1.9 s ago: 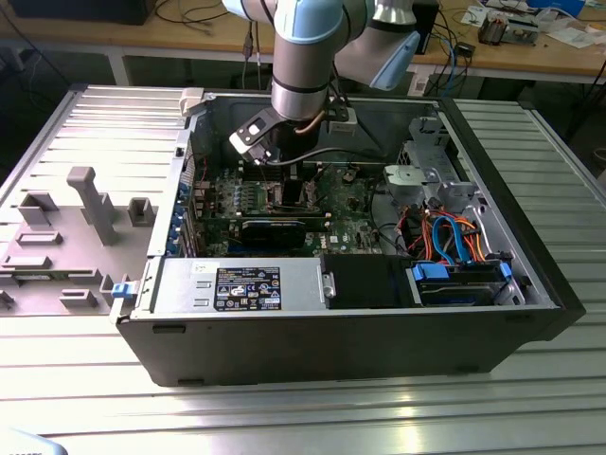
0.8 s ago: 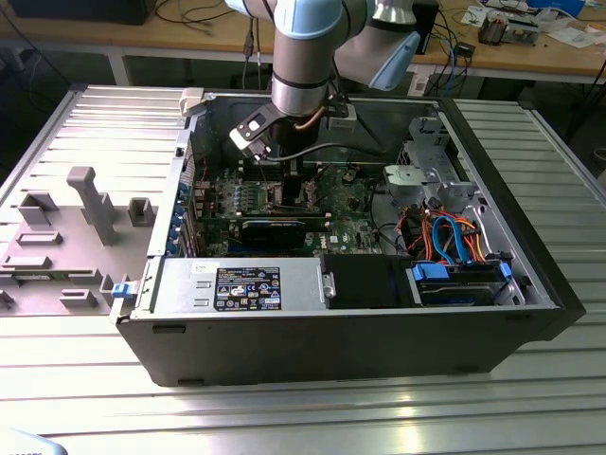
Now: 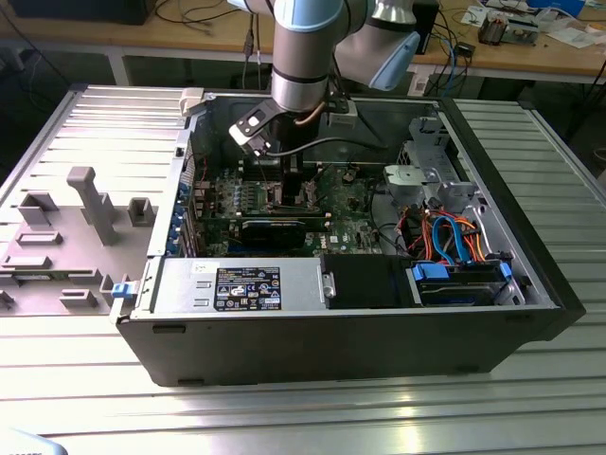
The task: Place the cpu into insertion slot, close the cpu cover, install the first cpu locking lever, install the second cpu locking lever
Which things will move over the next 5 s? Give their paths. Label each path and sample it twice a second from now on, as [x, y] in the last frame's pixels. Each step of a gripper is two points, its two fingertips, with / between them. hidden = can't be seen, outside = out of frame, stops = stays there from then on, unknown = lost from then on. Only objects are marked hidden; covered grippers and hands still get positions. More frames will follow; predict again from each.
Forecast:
gripper: [288, 203]/[287, 181] [287, 201]/[286, 186] [287, 197]/[286, 192] [287, 196]/[286, 195] [287, 197]/[287, 197] [288, 195]/[288, 195] [291, 188]/[291, 187] [293, 186]/[293, 186] stops

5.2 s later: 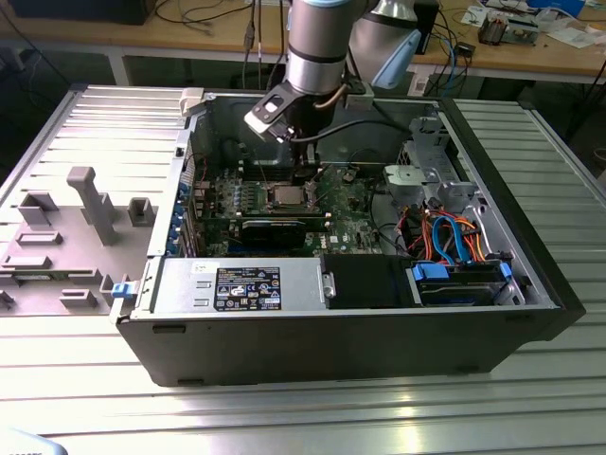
gripper: [298, 184]/[298, 184] [298, 179]/[298, 178] [299, 173]/[299, 173] [299, 167]/[299, 167] [300, 164]/[300, 163] [300, 160]/[300, 160] [300, 156]/[300, 156] stops

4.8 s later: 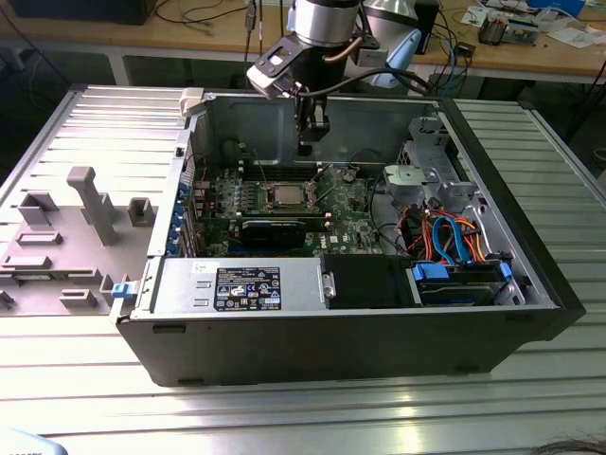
gripper: [303, 155]/[303, 155] [306, 155]/[306, 155] [308, 155]/[308, 155] [308, 155]/[308, 155] [308, 155]/[308, 155] [315, 156]/[315, 156] [316, 156]/[315, 156] stops

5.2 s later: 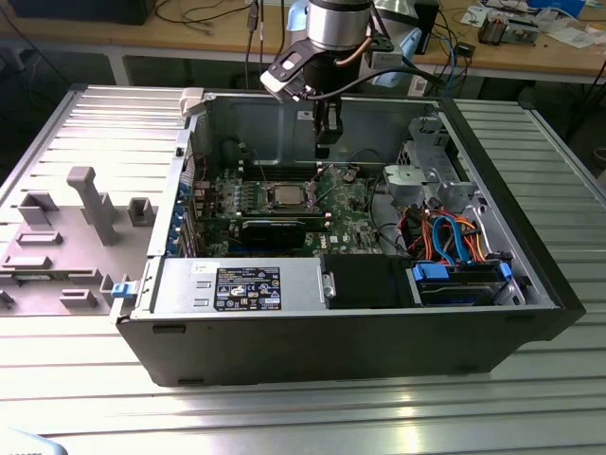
gripper: [320, 158]/[320, 157] [322, 158]/[322, 157] [324, 158]/[324, 158] [326, 158]/[326, 158] [327, 158]/[327, 158] [330, 158]/[330, 158] [331, 158]/[331, 158] [334, 158]/[334, 158] [338, 158]/[338, 158] stops

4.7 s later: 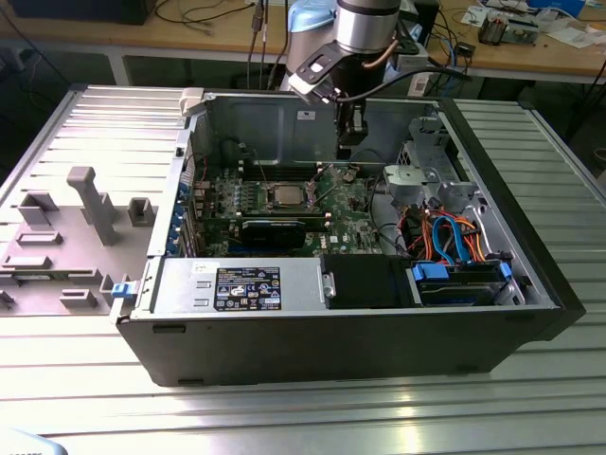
gripper: [342, 158]/[342, 158] [343, 158]/[343, 158] [343, 158]/[343, 158] [344, 158]/[344, 157] [346, 162]/[346, 162] [347, 163]/[347, 163] [347, 165]/[347, 164] [347, 167]/[347, 166] [346, 169]/[346, 169] [345, 173]/[344, 173] [340, 174]/[340, 174]

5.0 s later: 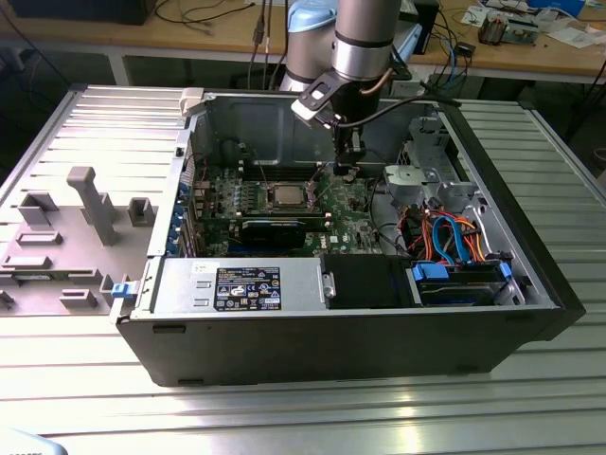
metal CPU socket cover: [320, 183] [317, 182] [315, 182] [313, 182] [311, 182] [304, 185] [289, 193] stops
gripper: [340, 174]/[340, 174] [335, 174]/[335, 174] [332, 174]/[332, 174] [327, 175]/[327, 175] [324, 176]/[323, 175] [319, 176]/[319, 176] [315, 176]/[315, 176] [311, 177]/[311, 177] [306, 178]/[306, 178] [301, 179]/[301, 179] [295, 180]/[295, 180]

